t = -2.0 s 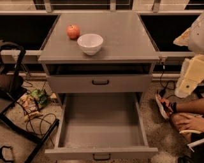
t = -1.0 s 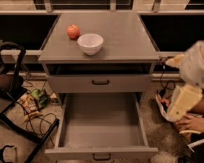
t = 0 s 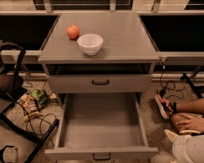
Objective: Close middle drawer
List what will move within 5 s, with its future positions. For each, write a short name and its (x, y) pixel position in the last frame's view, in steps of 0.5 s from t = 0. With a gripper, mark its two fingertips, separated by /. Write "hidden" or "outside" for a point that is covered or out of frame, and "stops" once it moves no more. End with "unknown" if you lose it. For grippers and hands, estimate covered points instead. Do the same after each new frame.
gray drawer with black handle: (101, 124) (101, 124) (101, 124) (101, 124) (101, 124) (101, 124) (101, 124) (101, 121) (101, 119) (101, 116) (101, 114)
robot gripper: (165, 130)/(171, 162) (161, 137)/(168, 162) (157, 142)/(164, 162) (152, 150)/(159, 162) (147, 158)/(153, 162) (136, 162)/(140, 162) (114, 162)/(113, 162) (110, 158)/(109, 160) (109, 153)/(107, 156) (109, 148)/(106, 151) (109, 144)/(106, 148)

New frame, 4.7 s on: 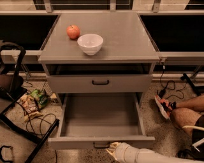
gray drawer with black handle: (101, 116) (101, 113) (101, 109) (101, 105) (101, 100) (101, 96) (101, 93) (101, 92) (101, 92) (101, 90) (101, 89)
robot gripper: (109, 146)/(106, 150) (109, 142)/(106, 147) (108, 137)/(106, 140) (108, 131)/(105, 135) (108, 124)/(106, 127) (108, 116)/(106, 119) (108, 112)/(107, 115) (108, 110)/(107, 112) (109, 110)/(106, 115) (110, 108)/(104, 120) (112, 106)/(104, 122)

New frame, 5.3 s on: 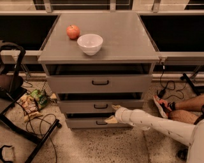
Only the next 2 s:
robot gripper: (112, 106)/(105, 121) (111, 108)/(107, 117) (110, 111)/(109, 113) (116, 104)/(115, 107) (119, 98)/(118, 101)

